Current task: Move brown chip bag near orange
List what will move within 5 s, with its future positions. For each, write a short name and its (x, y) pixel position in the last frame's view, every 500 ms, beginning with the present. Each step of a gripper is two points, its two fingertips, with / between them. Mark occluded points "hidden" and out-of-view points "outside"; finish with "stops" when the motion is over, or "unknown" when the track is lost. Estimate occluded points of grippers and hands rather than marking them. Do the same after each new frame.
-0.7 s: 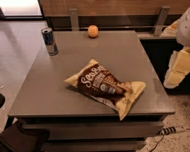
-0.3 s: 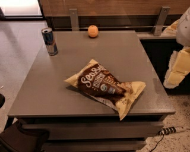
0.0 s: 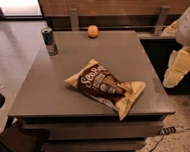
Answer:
brown chip bag: (105, 87) (105, 87) (105, 87) (105, 87) (105, 87) (106, 86) (106, 84) (107, 83) stops
robot gripper: (168, 86)/(171, 61) (150, 84)/(153, 60) (130, 85)/(134, 62) (113, 89)/(118, 65) (107, 94)/(113, 70) (106, 97)/(111, 75) (109, 95)/(113, 78) (112, 94)/(115, 81) (113, 93)/(116, 83) stops

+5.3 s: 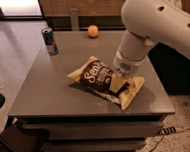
brown chip bag: (107, 82) (113, 76) (130, 56) (142, 36) (141, 26) (137, 21) (135, 21) (135, 22) (134, 23) (133, 22) (131, 22)
robot gripper: (113, 93)/(116, 83) (119, 84)/(122, 75) (136, 62)/(137, 54) (147, 43)/(148, 36) (145, 33)/(146, 27) (140, 28)/(141, 23) (137, 27)/(139, 23) (136, 28)/(138, 23) (135, 28)/(137, 23) (133, 28)/(135, 23) (131, 27)/(133, 23)

